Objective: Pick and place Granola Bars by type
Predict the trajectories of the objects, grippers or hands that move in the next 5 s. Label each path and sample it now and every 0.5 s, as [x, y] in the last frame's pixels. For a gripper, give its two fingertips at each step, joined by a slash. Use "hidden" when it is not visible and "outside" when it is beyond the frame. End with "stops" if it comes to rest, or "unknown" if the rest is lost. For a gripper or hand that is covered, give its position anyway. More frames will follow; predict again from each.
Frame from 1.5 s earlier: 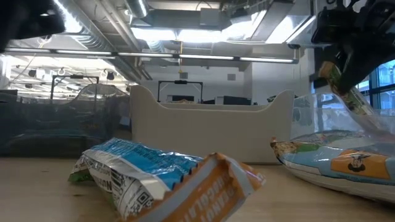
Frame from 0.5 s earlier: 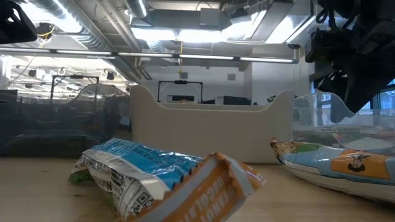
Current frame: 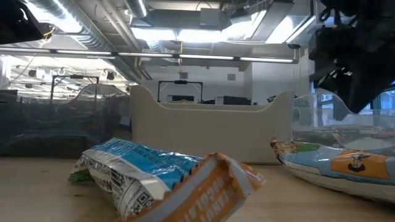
blue and red granola bar: [336, 135] [342, 136] [347, 137] [346, 139] [335, 141] [331, 142] stops
robot's left gripper: outside outside [14, 71]/outside [15, 71]/outside [24, 71]/outside [23, 67]/outside [13, 57]/outside outside outside [4, 48]/outside outside
robot's right gripper: [352, 115]/[339, 120] [357, 121]/[340, 123] [355, 122]/[336, 124] [375, 130]/[351, 134] [344, 128]/[329, 126] [340, 127]/[327, 125] [329, 113]/[317, 114] [319, 106]/[308, 108] stops

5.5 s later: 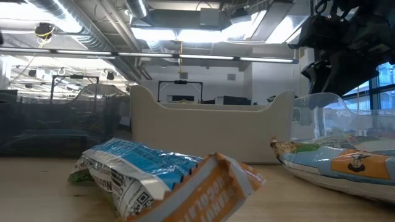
blue and red granola bar: hidden hidden hidden hidden [48, 33] [171, 31] [206, 60] [206, 78] [204, 83] [206, 82] [210, 80]
robot's left gripper: outside outside outside outside [101, 28]/[97, 19] [211, 20]/[212, 14] [234, 54]/[235, 49] [233, 73]/[234, 67] [230, 77]/[231, 72] [232, 76]/[234, 69] [239, 71]/[241, 65]
robot's right gripper: [319, 106]/[308, 108] [319, 105]/[308, 108] [319, 106]/[308, 108] [314, 100]/[303, 104] [314, 92]/[300, 97] [313, 91]/[299, 96] [298, 93]/[288, 94] [261, 68]/[257, 70] [248, 54]/[247, 55] [254, 44]/[250, 54] [299, 41]/[290, 54]

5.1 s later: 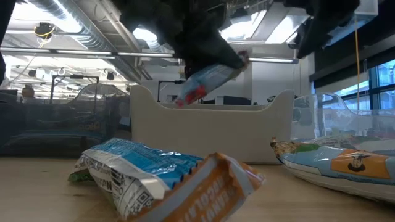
green and orange granola bar: [373, 144] [373, 144] [373, 144] [373, 144] [373, 144] [373, 144] [373, 144] [373, 144] [373, 144] [369, 144] [364, 143]
blue and red granola bar: [211, 80] [217, 107] hidden hidden hidden hidden hidden hidden hidden hidden hidden
blue and red granola bar: [330, 142] [330, 142] [330, 142] [330, 142] [330, 142] [330, 142] [330, 143] [330, 143] [329, 128] [282, 101] [224, 73]
robot's left gripper: [239, 75]/[241, 69] [241, 109]/[243, 105] [241, 108]/[246, 99] [257, 67]/[264, 45] outside outside outside outside outside outside outside
robot's right gripper: [307, 45]/[299, 57] [319, 48]/[313, 62] [321, 45]/[316, 61] [317, 54]/[314, 68] [316, 100]/[318, 105] [318, 133]/[321, 132] [326, 152]/[327, 148] [329, 152]/[329, 150] [331, 135]/[331, 134] [280, 72]/[281, 73] [223, 68]/[225, 70]

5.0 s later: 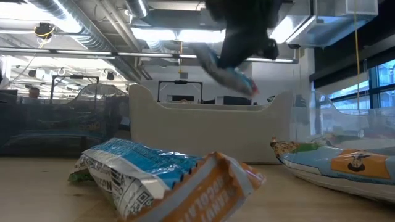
blue and red granola bar: [224, 73] [211, 106] hidden hidden hidden hidden hidden hidden hidden hidden hidden
peanut chocolate granola bar: [165, 181] [165, 181] [165, 181] [165, 181] [165, 181] [165, 181] [167, 172] [160, 160] [167, 63] [205, 3] [247, 4]
robot's left gripper: outside outside outside outside [173, 37]/[145, 14] [192, 108]/[120, 108] [164, 151]/[136, 170] [157, 181]/[146, 189] [184, 47]/[177, 43] outside outside
robot's right gripper: [223, 68]/[225, 70] [221, 87]/[225, 93] [240, 8]/[241, 22] outside outside/[252, 7] outside outside outside/[269, 6] outside outside outside

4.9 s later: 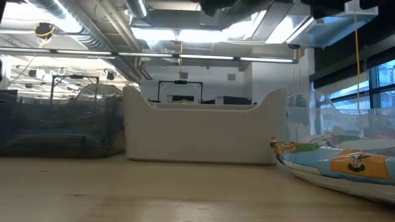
peanut chocolate granola bar: [244, 5] [253, 2] [252, 1] [255, 2] [262, 5] [316, 44] [359, 91] [370, 109] [358, 118] [343, 130] [344, 135]
robot's left gripper: outside outside outside outside outside outside [270, 12]/outside [271, 10]/outside [270, 10]/outside [272, 3]/outside [262, 13]/outside
robot's right gripper: outside outside outside outside outside [314, 20]/[308, 26] [357, 76]/[349, 80] [364, 93]/[355, 96] [366, 99]/[355, 102] [350, 91]/[334, 95] outside/[324, 14]

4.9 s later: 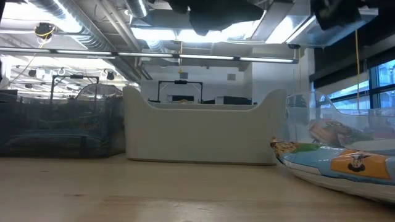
blue and orange Quaker granola bar: [341, 168] [341, 168] [341, 168] [341, 168] [341, 168] [345, 169] [350, 170] [356, 74] [361, 2] [335, 57] [333, 109]
robot's left gripper: [265, 12]/outside [252, 7]/outside [187, 1]/outside [191, 11]/outside [194, 15]/outside [191, 19]/outside [188, 24]/outside outside outside outside outside
robot's right gripper: [369, 7]/[330, 24] outside [340, 12]/[279, 22] [310, 75]/[267, 65] [346, 47]/[285, 36] [376, 164]/[302, 144] [383, 194]/[333, 181] [362, 112]/[327, 106] outside [341, 60]/[329, 62] [332, 112]/[324, 111]

